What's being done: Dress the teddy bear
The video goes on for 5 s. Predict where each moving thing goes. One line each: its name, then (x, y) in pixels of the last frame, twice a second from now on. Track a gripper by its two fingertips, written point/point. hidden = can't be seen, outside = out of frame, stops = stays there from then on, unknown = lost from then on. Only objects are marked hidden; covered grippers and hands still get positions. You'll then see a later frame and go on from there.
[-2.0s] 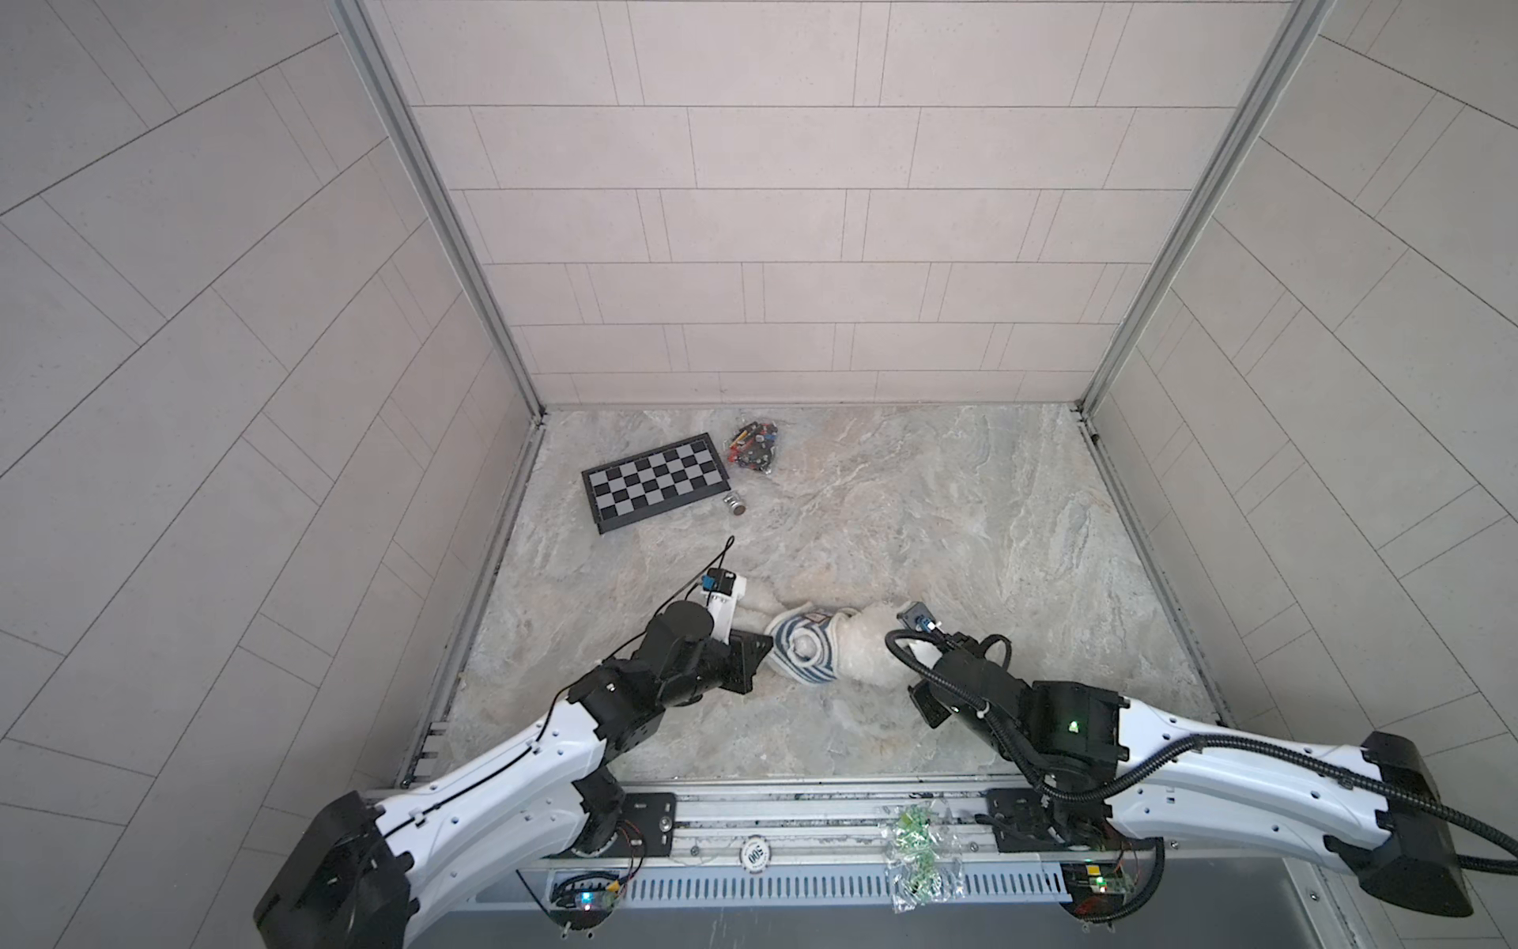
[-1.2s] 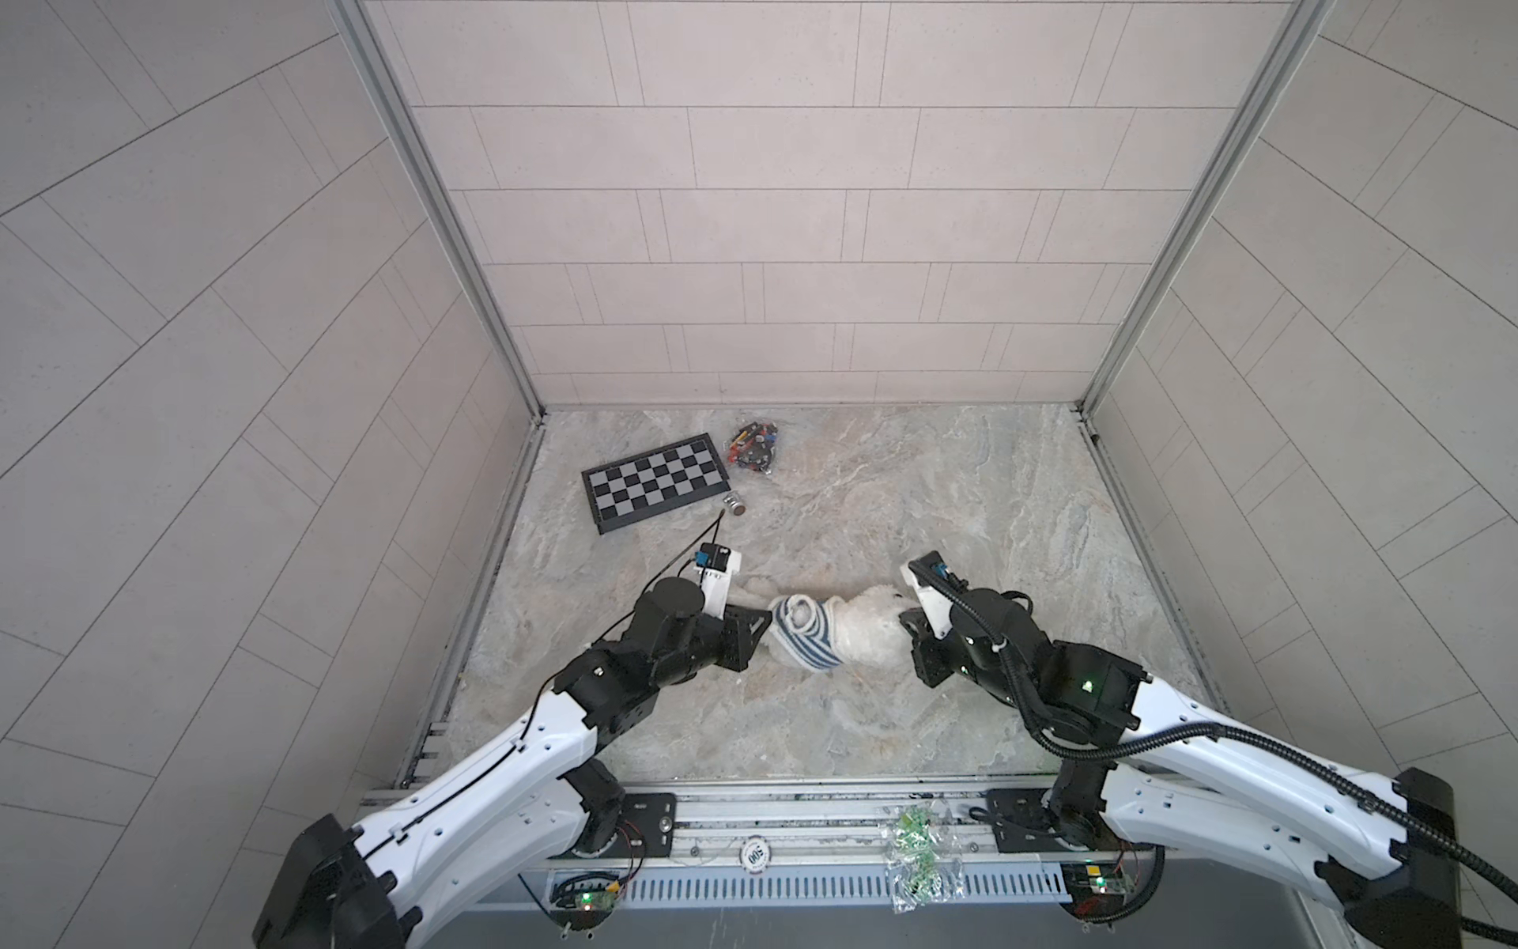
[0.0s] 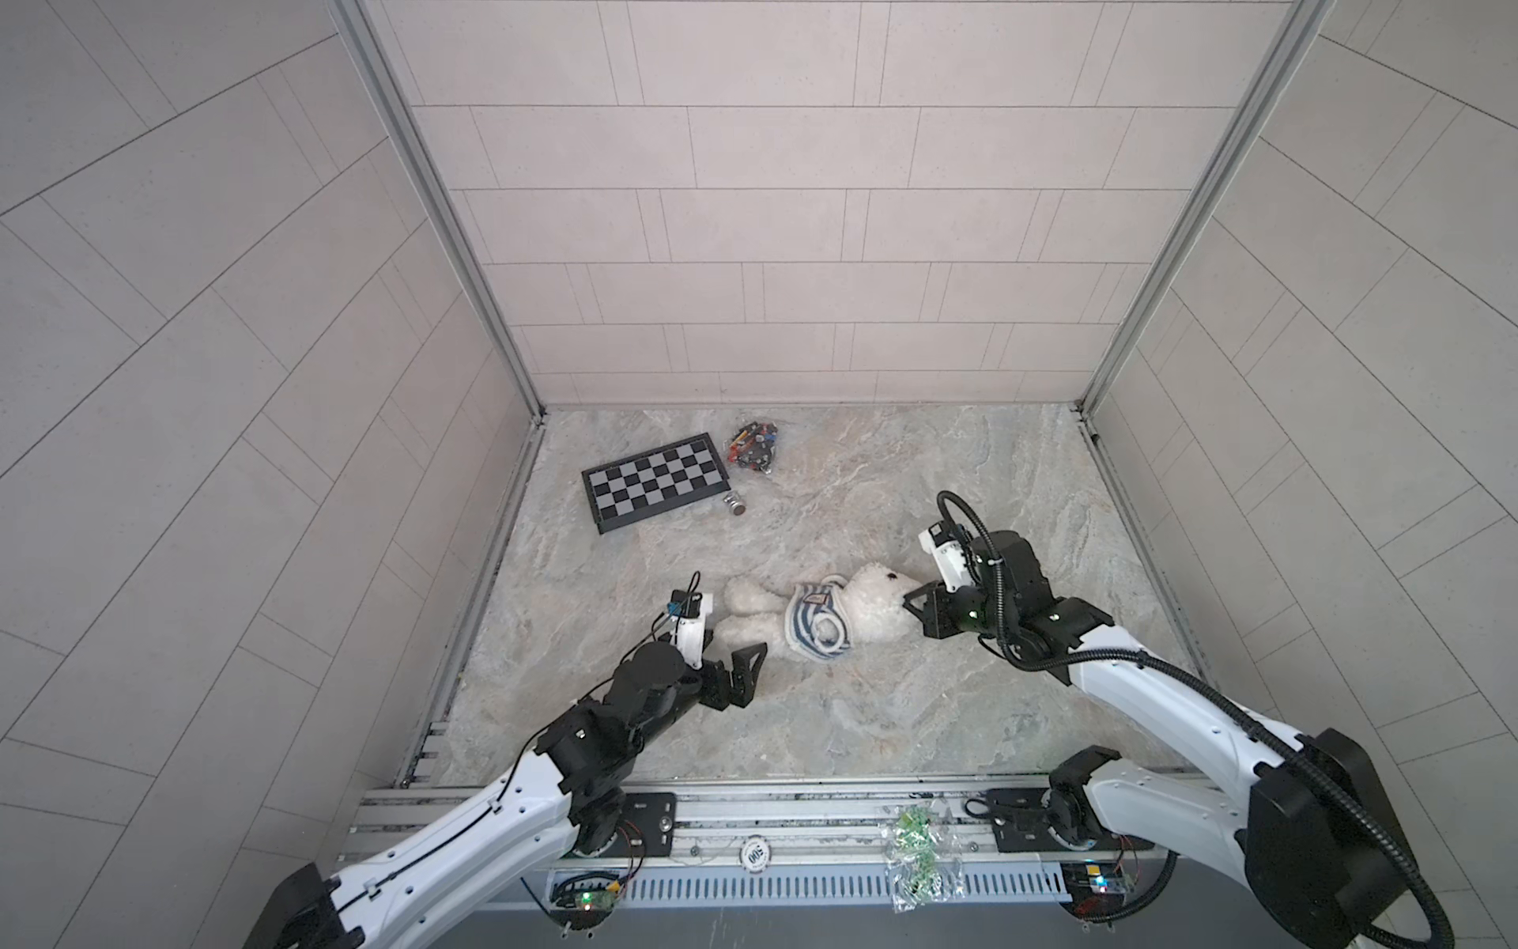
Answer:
white teddy bear: (821, 614) (832, 618) (842, 622) (845, 633) (840, 640) (841, 626) (844, 606) (844, 603) (843, 597) stops
blue and white striped sweater: (818, 619) (829, 621) (840, 623) (840, 634) (830, 641) (830, 624) (835, 601) (835, 596) stops
left gripper: (768, 643)/(759, 650) (779, 635)/(772, 642) (790, 627)/(785, 634) (787, 625)/(786, 634) (776, 628)/(776, 637) (777, 610)/(777, 619) (793, 584)/(792, 594) (821, 576)/(819, 591) (838, 568)/(836, 583) stops
right gripper: (901, 603)/(906, 593) (905, 603)/(910, 593) (909, 603)/(914, 593) (894, 635)/(908, 626) (870, 654)/(889, 643) (863, 631)/(879, 620) (867, 607)/(879, 598) (872, 616)/(886, 607) (873, 620)/(887, 610) (871, 611)/(883, 602) (873, 602)/(885, 592)

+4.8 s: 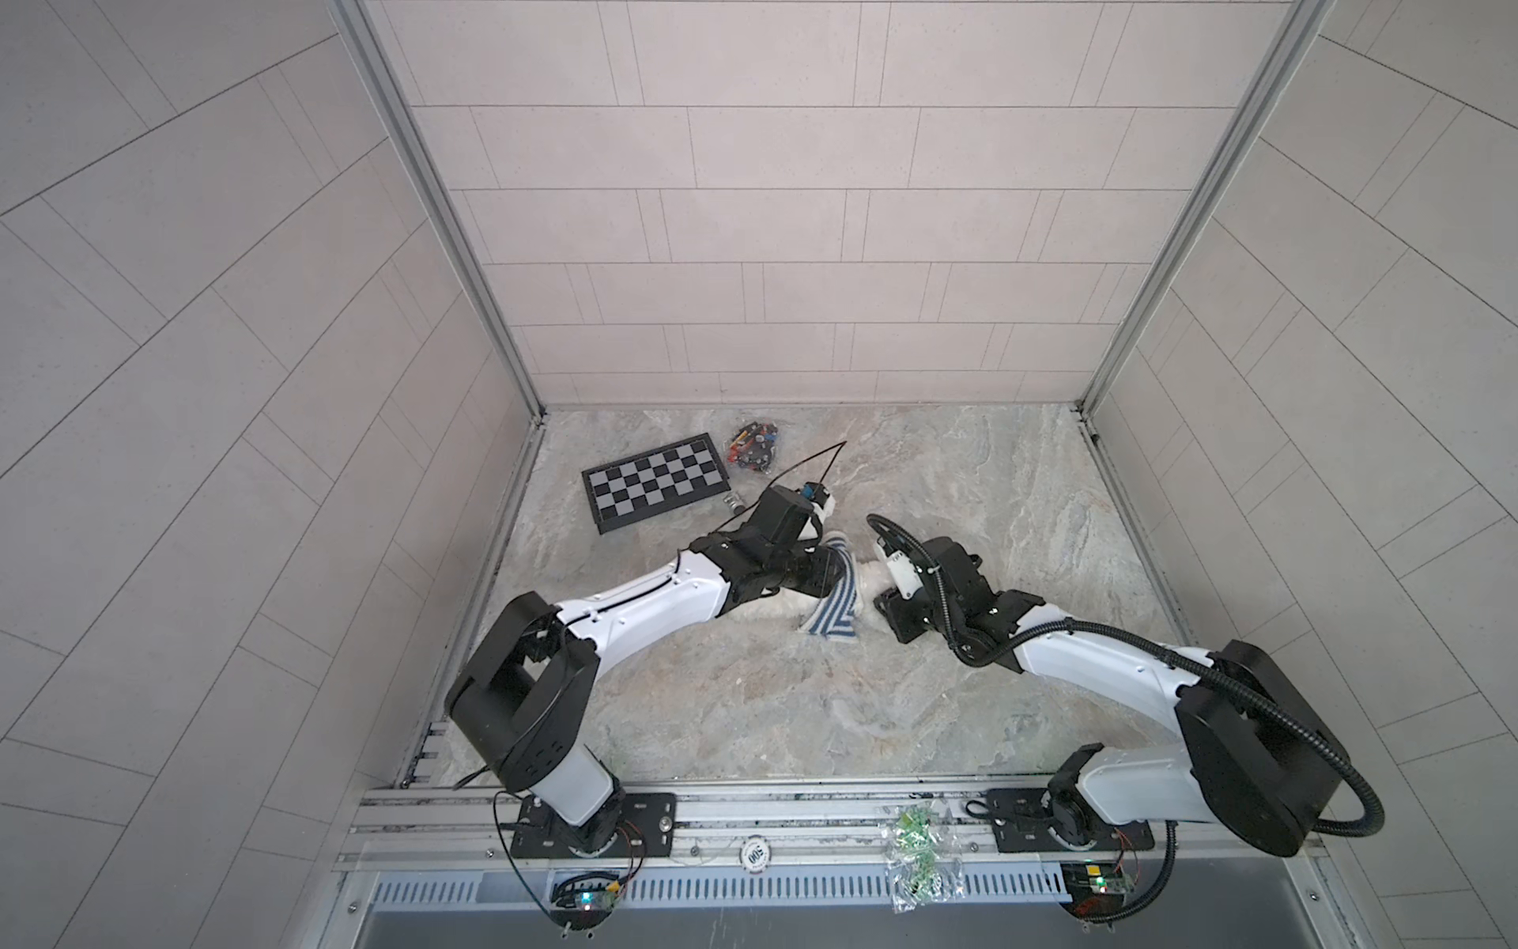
white teddy bear: (842, 588) (842, 591) (844, 594) (840, 610) (847, 617) (847, 619) (845, 617) (843, 613) (843, 616) (836, 623) (833, 628)
blue and white striped sweater: (832, 586) (832, 593) (835, 596) (833, 610) (842, 617) (842, 617) (837, 615) (829, 613) (832, 614) (827, 625) (821, 628)
left gripper: (844, 562)/(842, 572) (837, 574)/(835, 586) (835, 575)/(833, 587) (810, 583)/(805, 597) (821, 611)/(817, 622) (828, 637)/(823, 646) (816, 641)/(812, 648) (792, 631)/(790, 638) (802, 637)/(798, 644) (797, 646)/(786, 653) (806, 673)/(793, 677)
right gripper: (873, 603)/(885, 593) (873, 600)/(885, 591) (878, 601)/(891, 592) (892, 620)/(906, 610) (897, 624)/(911, 615) (897, 626)/(911, 616) (897, 626)/(911, 617) (897, 626)/(911, 617) (898, 626)/(912, 616) (890, 624)/(904, 613) (883, 626)/(897, 614)

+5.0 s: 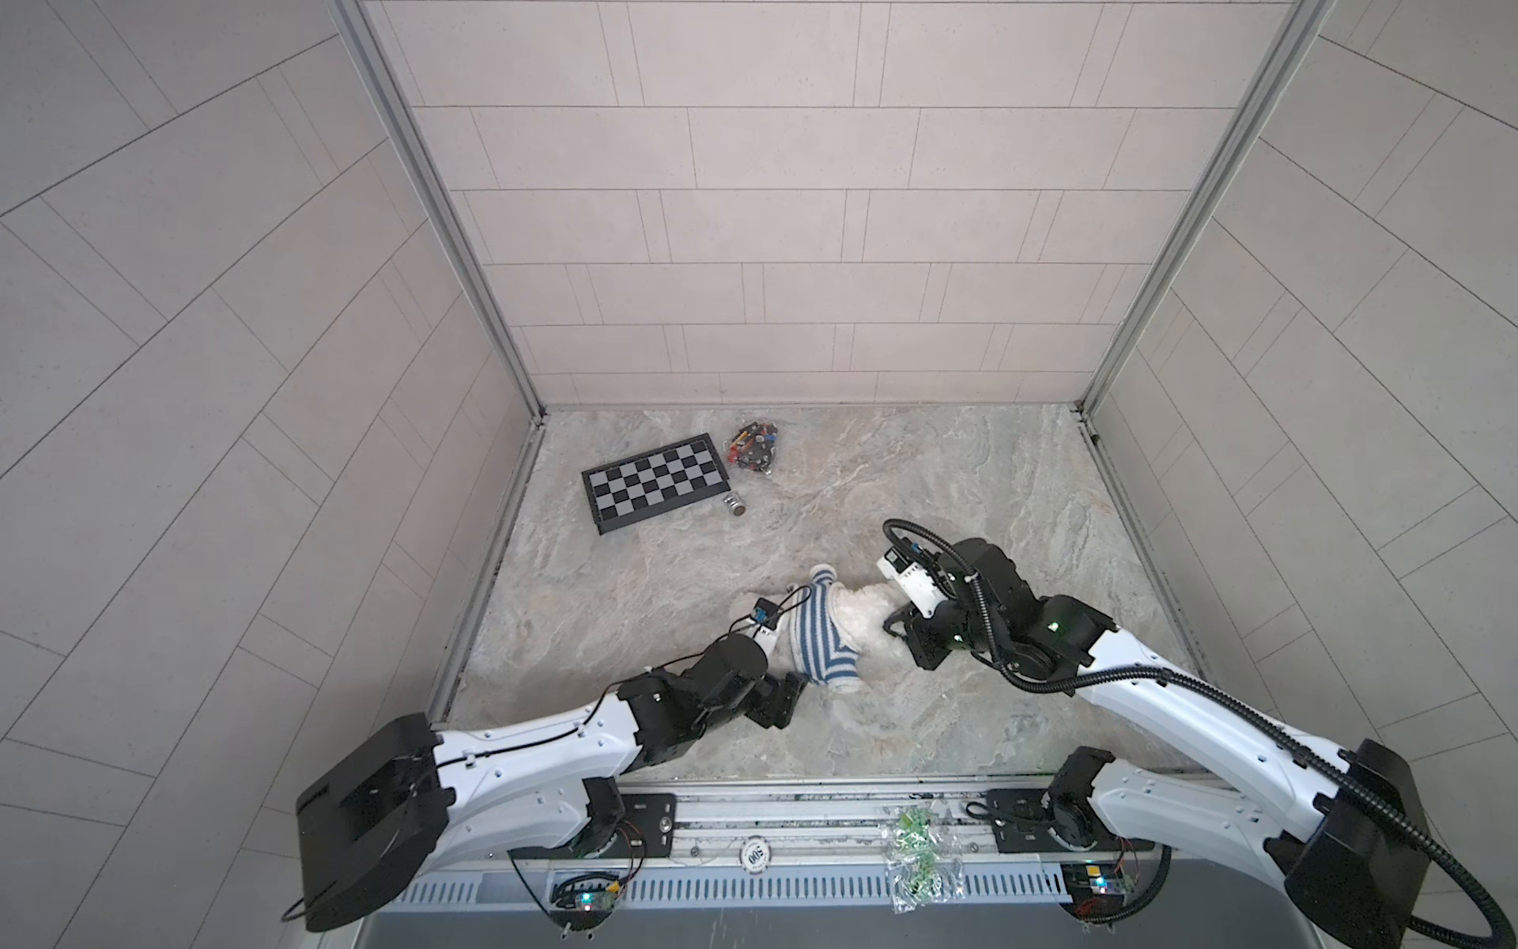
left gripper: (806, 674)/(792, 679) (806, 655)/(802, 662) (811, 646)/(806, 653) (811, 650)/(807, 657) (811, 656)/(809, 663) (813, 659)/(809, 666) (813, 661)/(809, 668) (805, 653)/(800, 660) (800, 648)/(795, 655) (824, 646)/(819, 657) (829, 631)/(826, 640)
right gripper: (882, 626)/(897, 614) (887, 617)/(899, 607) (925, 601)/(952, 576) (894, 611)/(916, 592) (859, 623)/(872, 612) (842, 632)/(852, 622) (836, 630)/(846, 620) (842, 625)/(851, 617) (857, 629)/(864, 622) stops

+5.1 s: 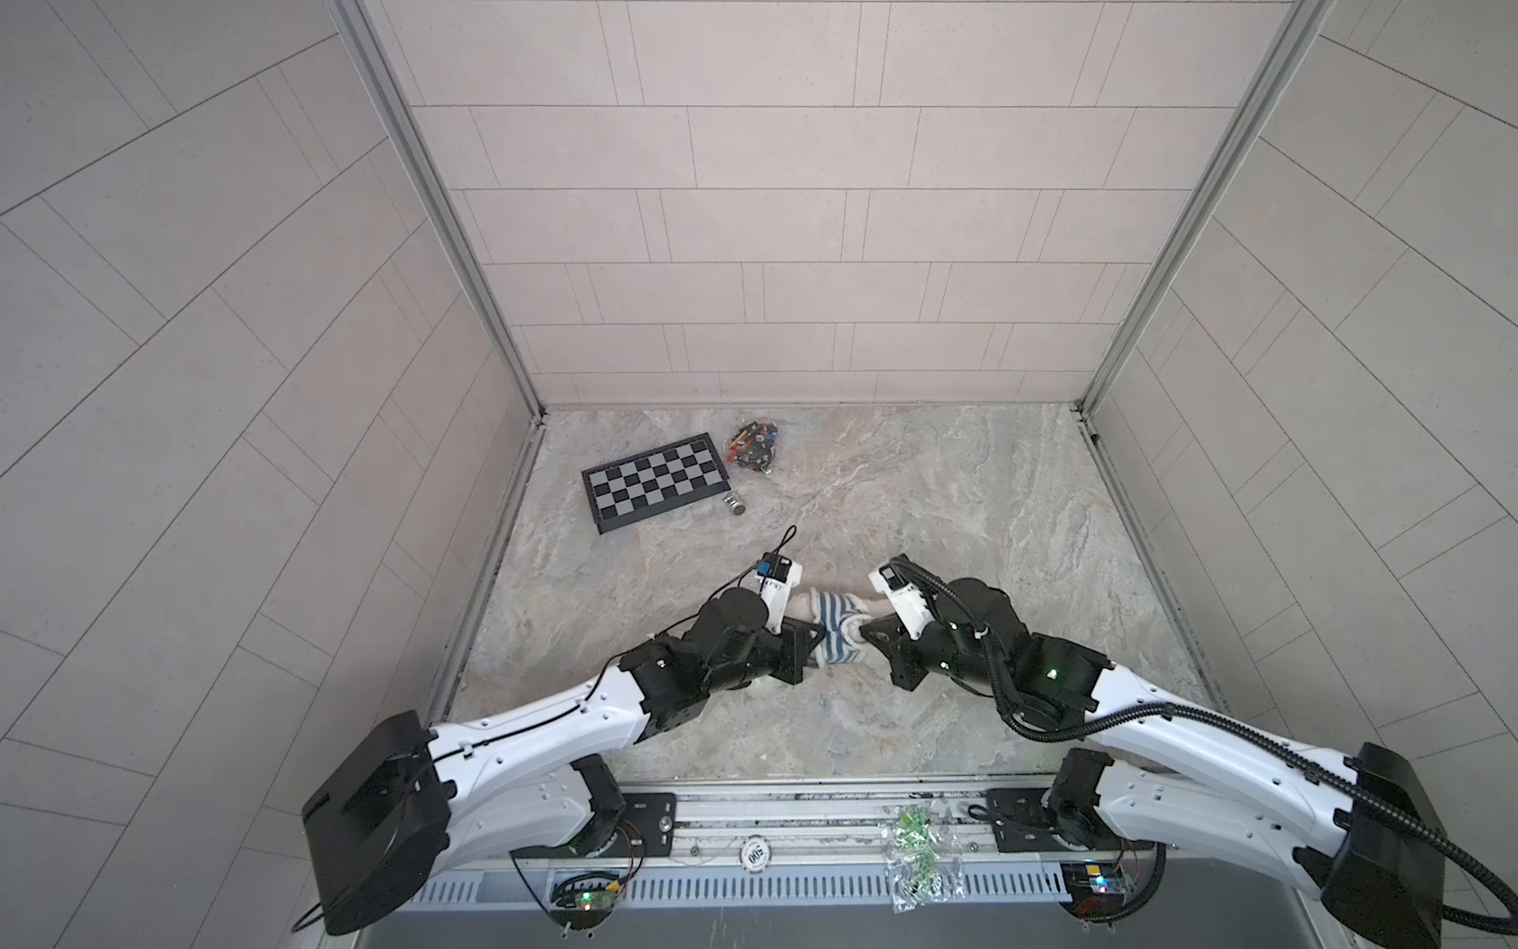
right gripper: (859, 629)/(866, 622) (854, 635)/(865, 624) (849, 641)/(863, 626) (841, 652)/(854, 636) (834, 662)/(846, 645) (834, 670)/(845, 652) (842, 668)/(849, 651) (853, 661)/(861, 644) (864, 622)/(876, 611) (840, 649)/(861, 624) (815, 683)/(835, 662)

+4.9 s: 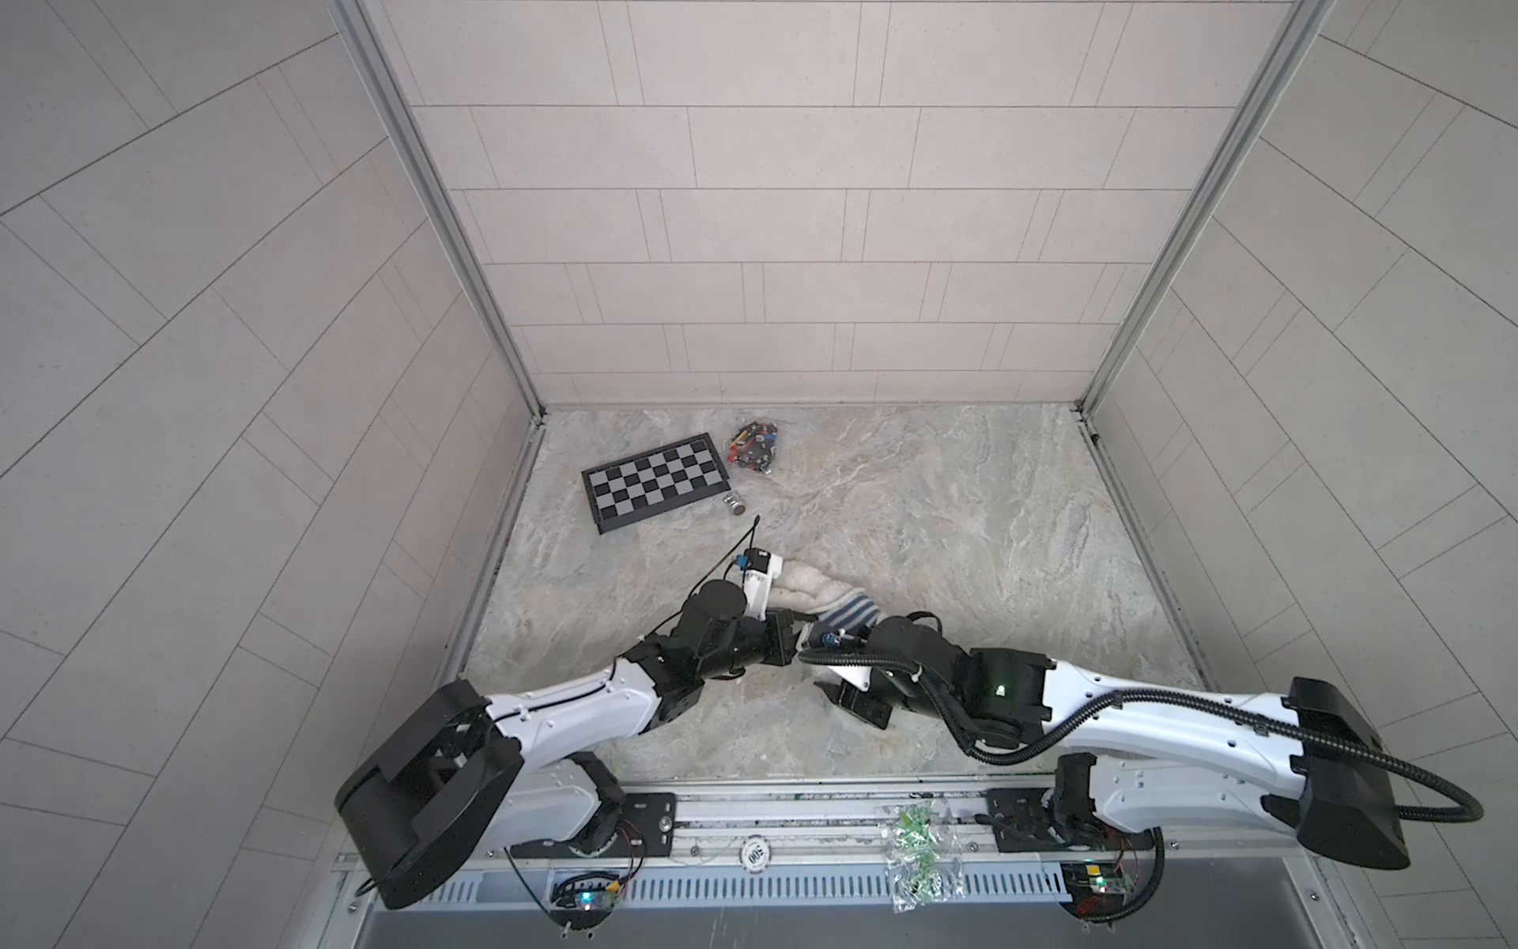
right gripper: (813, 683)/(835, 662) (821, 681)/(837, 662) (848, 647)/(860, 635) (880, 605)/(889, 600) (880, 600)/(887, 595) (873, 594)/(883, 589) (880, 600)/(887, 595) (863, 591)/(882, 579) (828, 593)/(859, 569) (847, 591)/(867, 575) (866, 588)/(875, 581)

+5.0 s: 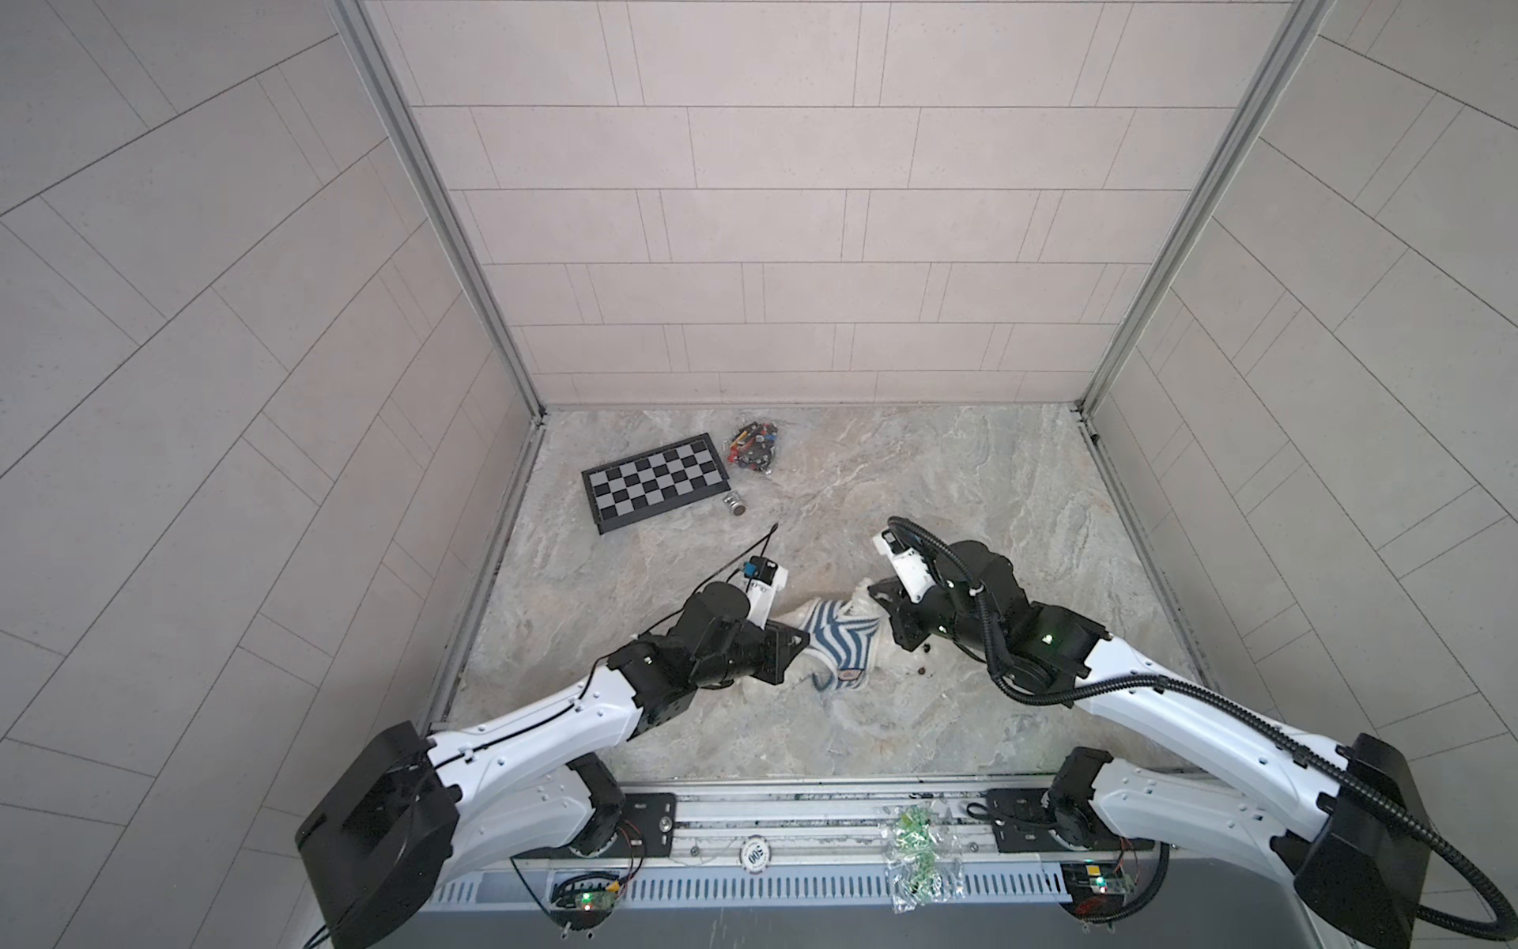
right gripper: (866, 588)/(875, 581) (861, 584)/(873, 577) (894, 612)/(925, 595) (906, 622)/(925, 612) (912, 619)/(927, 613) (905, 611)/(916, 604) (909, 607)/(919, 599) stops

